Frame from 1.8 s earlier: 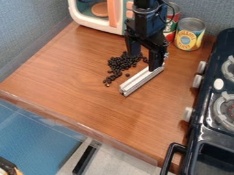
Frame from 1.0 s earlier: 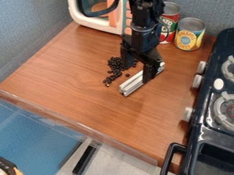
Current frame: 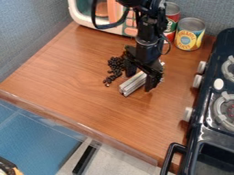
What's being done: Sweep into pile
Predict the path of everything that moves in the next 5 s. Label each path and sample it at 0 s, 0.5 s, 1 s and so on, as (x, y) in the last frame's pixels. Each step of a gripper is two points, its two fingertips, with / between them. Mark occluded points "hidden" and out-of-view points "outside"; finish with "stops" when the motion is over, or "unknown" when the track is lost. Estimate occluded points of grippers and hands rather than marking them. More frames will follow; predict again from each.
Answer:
silver aluminum bar: (143, 78) (144, 79) (144, 80) (149, 77) (152, 78) (152, 79) (146, 75) (138, 71) (132, 67) (135, 62) (144, 56)
black robot gripper: (129, 76)/(148, 90) (133, 78)/(148, 89) (136, 80)/(147, 88) (141, 77)/(151, 85) (144, 78)/(153, 86) (144, 79)/(154, 87) (138, 75)/(147, 82) (131, 71)/(141, 78) (125, 67)/(135, 74) (128, 62)/(138, 69) (136, 57)/(147, 64)

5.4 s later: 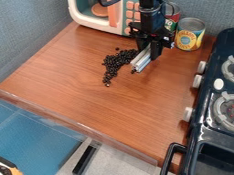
silver aluminum bar: (151, 52) (159, 60) (164, 63) (163, 55) (162, 48) (158, 52) (156, 54) (151, 56) (143, 58) (132, 58) (126, 59)
dark coffee beans: (118, 63) (118, 63) (118, 63) (118, 63) (118, 63) (118, 63) (118, 63) (118, 63) (117, 64) (114, 64) (111, 66)
black robot gripper: (143, 53)/(154, 59) (152, 64)/(164, 68) (157, 69)/(170, 70) (157, 62)/(170, 61) (158, 56)/(170, 52) (155, 61)/(167, 56) (154, 62)/(165, 58) (149, 65)/(161, 60) (142, 66)/(152, 61) (130, 66)/(141, 60) (124, 70)/(135, 62)

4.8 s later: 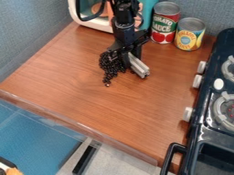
silver aluminum bar: (129, 58) (123, 61) (123, 58) (139, 42) (146, 50) (145, 53) (146, 52) (137, 52) (128, 53) (125, 53) (124, 53)
dark coffee beans: (112, 65) (109, 66) (109, 66) (109, 66) (109, 66) (109, 66) (109, 66) (109, 66) stops
black robot gripper: (127, 67)/(137, 61) (122, 72)/(132, 63) (121, 69)/(132, 61) (136, 52)/(148, 45) (144, 60)/(155, 53) (143, 62)/(154, 55) (144, 61)/(155, 55) (135, 62)/(146, 55) (126, 62)/(137, 55) (122, 62)/(133, 55) (122, 61)/(132, 55)

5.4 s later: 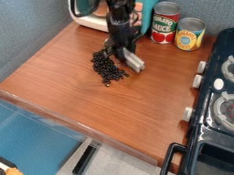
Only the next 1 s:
silver aluminum bar: (123, 53) (126, 52) (128, 51)
black robot gripper: (121, 61)/(132, 54) (124, 60)/(135, 54) (127, 59)/(137, 53)

